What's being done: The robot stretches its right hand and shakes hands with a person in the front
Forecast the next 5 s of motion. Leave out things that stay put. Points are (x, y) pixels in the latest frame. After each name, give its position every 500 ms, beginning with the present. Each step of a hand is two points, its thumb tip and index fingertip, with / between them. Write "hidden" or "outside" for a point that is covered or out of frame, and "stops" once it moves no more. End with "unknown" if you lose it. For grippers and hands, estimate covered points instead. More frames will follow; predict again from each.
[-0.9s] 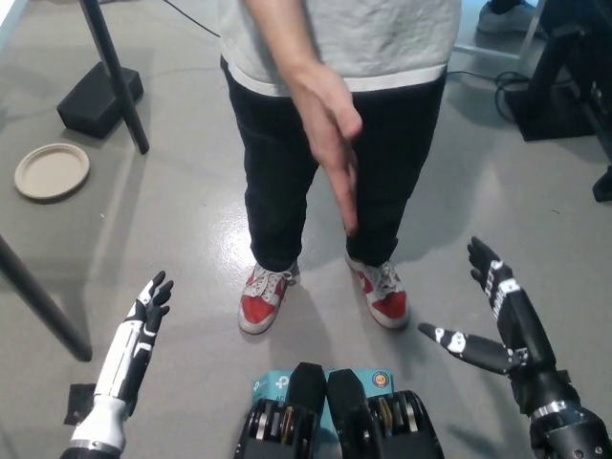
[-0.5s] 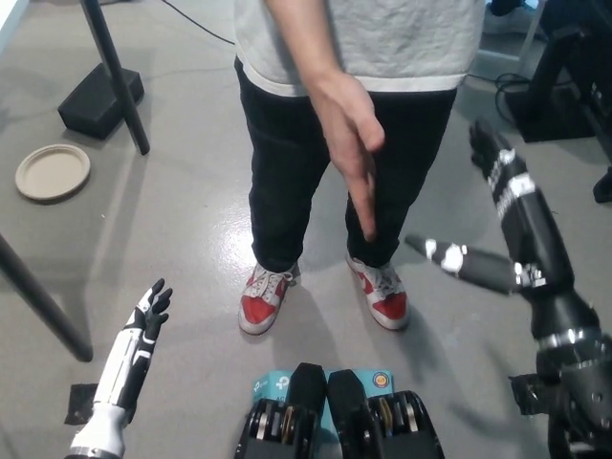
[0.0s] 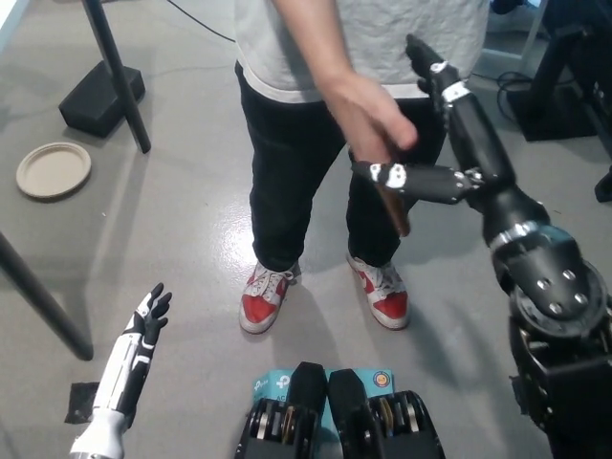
left robot hand: (161, 284)/(171, 294) (159, 285)/(168, 294) (158, 288)/(168, 298) (157, 291)/(167, 300) (156, 288)/(166, 298) (157, 290)/(166, 299) (156, 285)/(164, 295) (156, 283)/(165, 293) (157, 271)/(166, 280) (156, 258)/(166, 268) (157, 258)/(167, 268)
right robot hand: (354, 167)/(410, 36) (322, 150)/(364, 47) (318, 105)/(346, 25) (332, 56)/(369, 0) (331, 74)/(387, 23) (308, 153)/(342, 102) (274, 131)/(300, 32) (284, 103)/(349, 5) (292, 138)/(309, 48) (301, 162)/(329, 77) (335, 208)/(361, 105)
human hand: (411, 142)/(405, 233) (430, 119)/(405, 194) (438, 105)/(405, 166) (462, 100)/(423, 149) (469, 118)/(435, 167) (408, 136)/(395, 185) (413, 109)/(384, 153) (465, 77)/(421, 139) (402, 79)/(390, 155) (404, 93)/(385, 160) (373, 99)/(366, 186)

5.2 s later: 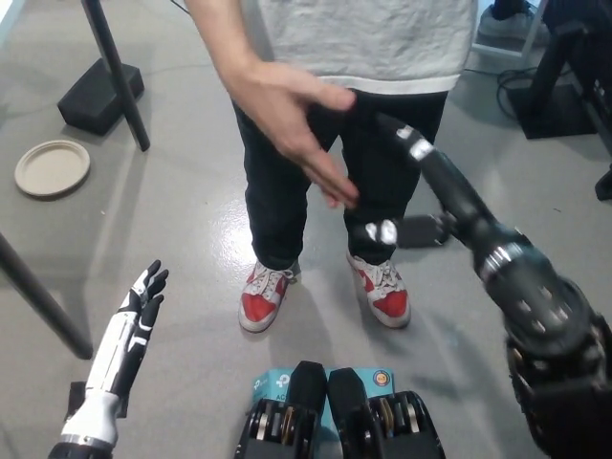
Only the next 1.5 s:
left robot hand: (158, 261)/(167, 272) (165, 273)/(175, 283) (169, 266)/(178, 276) (171, 256)/(180, 266)
right robot hand: (355, 232)/(377, 117) (443, 306)/(499, 205) (430, 352)/(477, 275) (430, 344)/(476, 267)
human hand: (352, 99)/(356, 201) (235, 135)/(230, 179) (153, 96)/(155, 120) outside

